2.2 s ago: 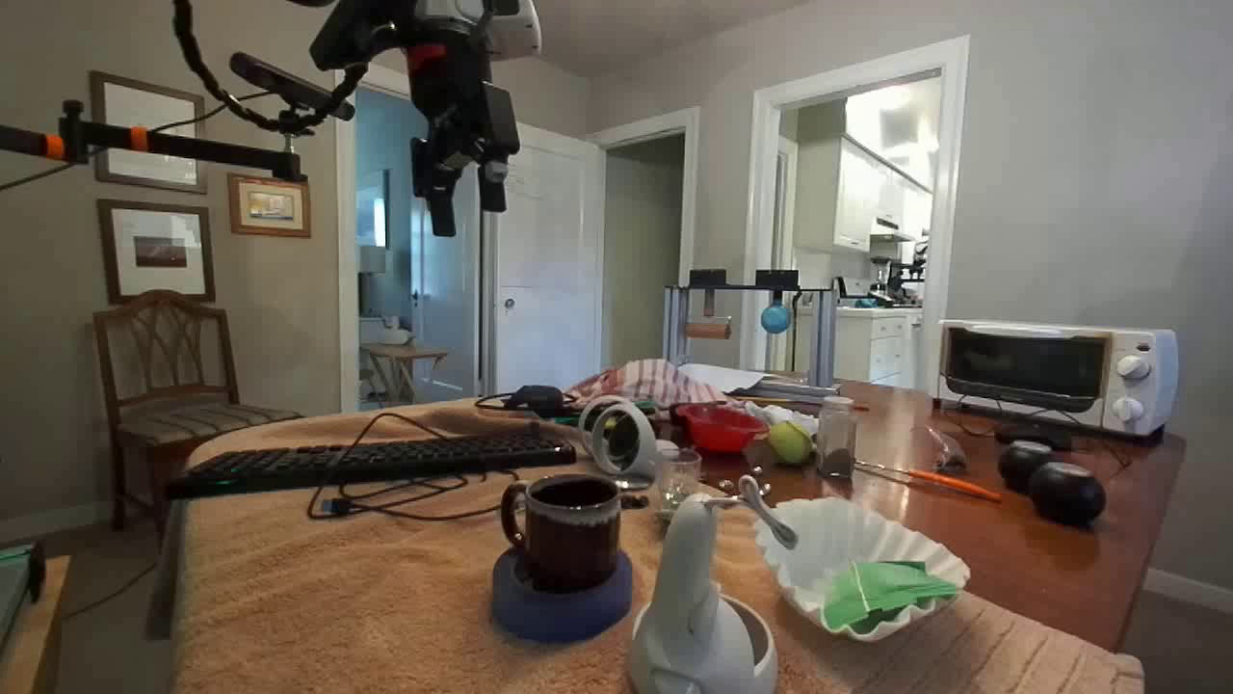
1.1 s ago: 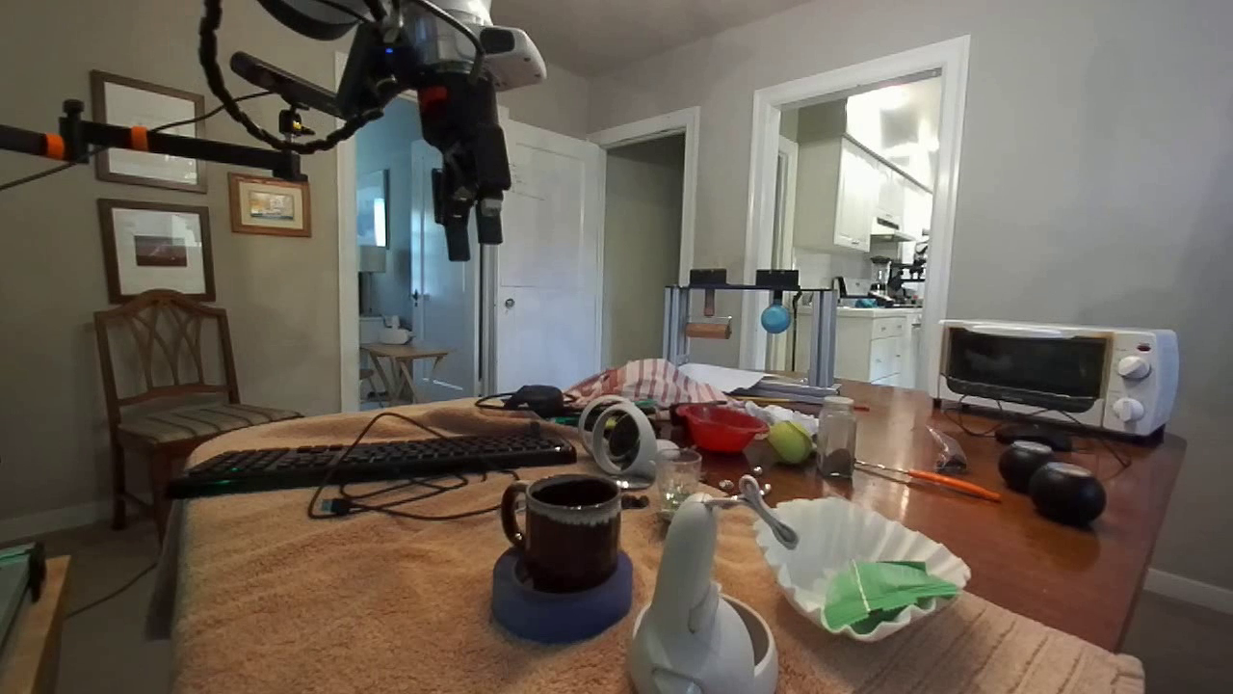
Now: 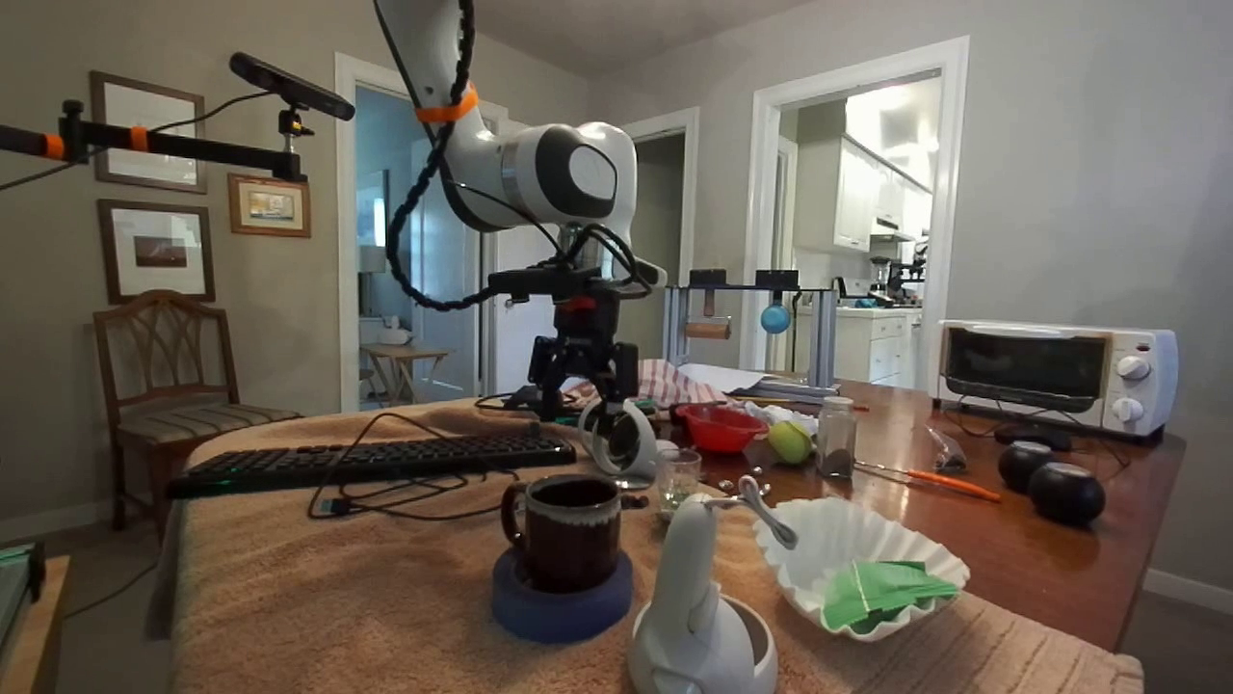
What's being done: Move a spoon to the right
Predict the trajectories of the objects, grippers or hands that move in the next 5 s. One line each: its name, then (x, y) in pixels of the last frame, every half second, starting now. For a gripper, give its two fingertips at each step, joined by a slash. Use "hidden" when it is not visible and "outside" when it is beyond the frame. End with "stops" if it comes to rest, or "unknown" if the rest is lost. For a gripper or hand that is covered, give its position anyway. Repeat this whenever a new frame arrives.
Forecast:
gripper: (605, 434)/(551, 422) (609, 429)/(556, 418) (604, 473)/(553, 456) (613, 488)/(567, 466) (604, 492)/(581, 481) (607, 496)/(581, 483) (600, 492)/(593, 488) (606, 493)/(590, 485) (613, 492)/(596, 484) stops

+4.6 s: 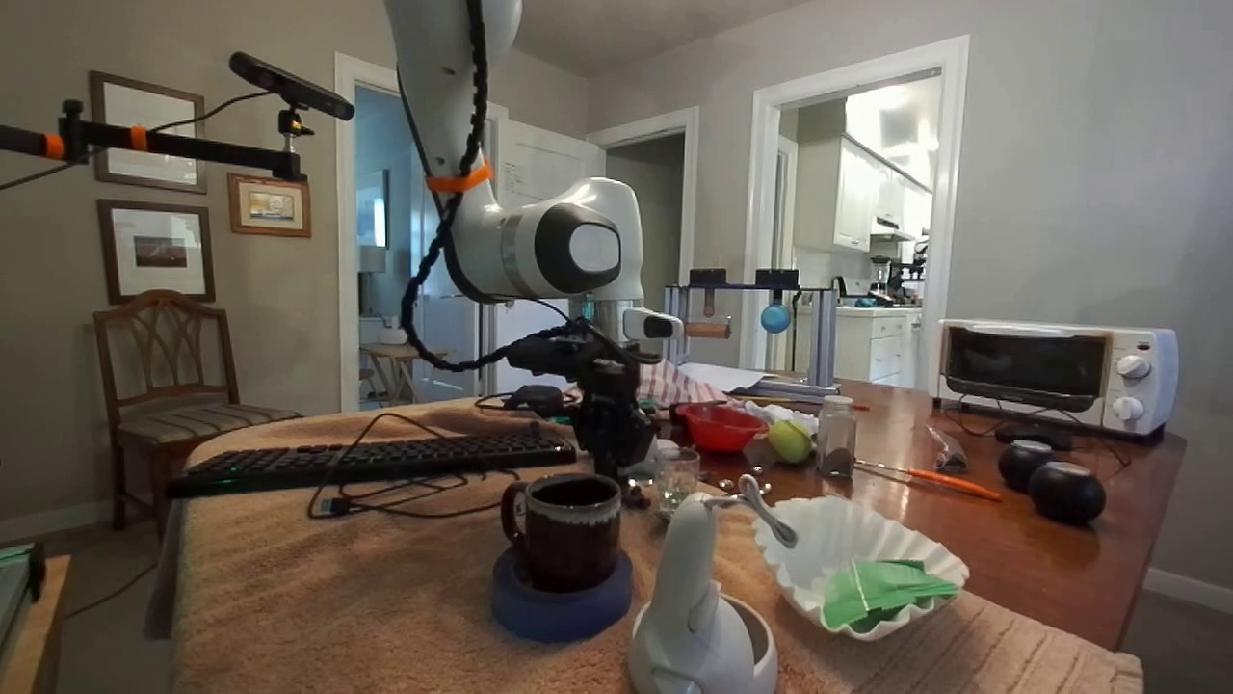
metal spoon: (616, 488) (616, 488) (618, 483) (618, 471) (624, 436) (669, 421) (713, 407) (737, 445) (752, 457) (764, 462) (777, 466)
gripper: (620, 492)/(605, 486) (620, 493)/(605, 487) (613, 491)/(609, 490) (622, 472)/(617, 472) (621, 435)/(616, 436) (661, 404)/(656, 405) (715, 416)/(709, 416) (739, 460)/(733, 460) (743, 467)/(737, 467) (744, 476)/(738, 475) (790, 473)/(784, 474)

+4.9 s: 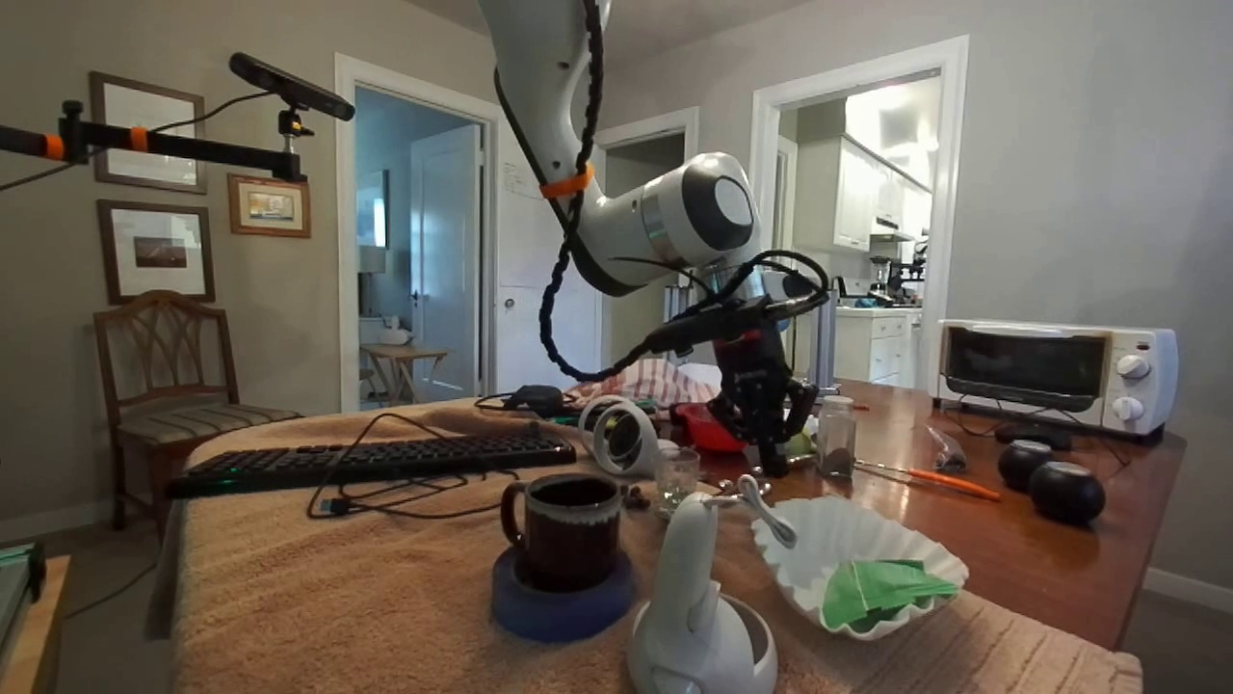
metal spoon: (774, 467) (796, 464) (798, 470) (790, 474) (781, 485) (771, 500) (756, 520) (749, 529) stops
gripper: (782, 476)/(777, 476) (812, 459)/(806, 462) (808, 476)/(803, 479) (806, 471)/(802, 474) (790, 486)/(785, 489) (785, 496)/(780, 499) (782, 491)/(763, 503) (796, 468)/(745, 501) (819, 405)/(757, 440) (795, 401)/(726, 418) (780, 433)/(711, 425)

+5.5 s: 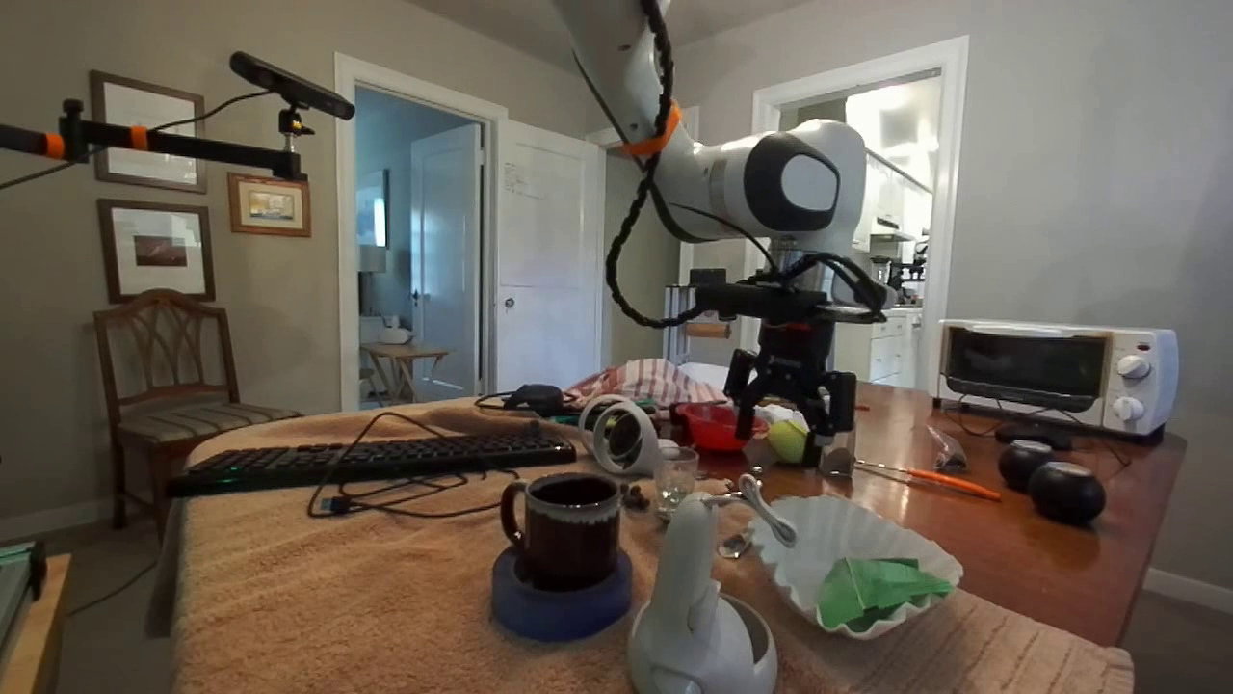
gripper: (808, 467)/(745, 442) (814, 462)/(751, 438) (812, 502)/(757, 463) (814, 521)/(760, 474) (811, 519)/(757, 471) (803, 519)/(752, 470) (803, 514)/(759, 466) (792, 505)/(757, 463) (777, 493)/(754, 466) (774, 491)/(751, 465) (758, 479)/(740, 459)

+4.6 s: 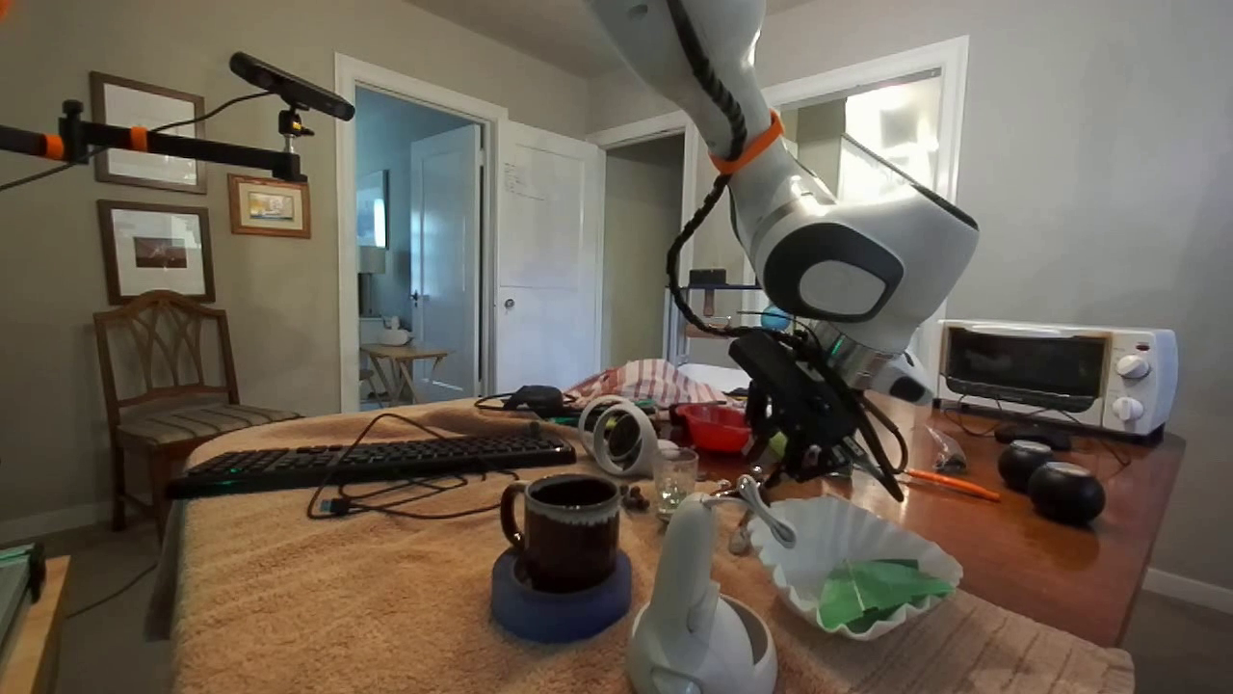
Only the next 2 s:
gripper: (771, 488)/(750, 464) (756, 480)/(737, 458) (738, 478)/(721, 460) (752, 477)/(717, 441) (811, 468)/(745, 426)

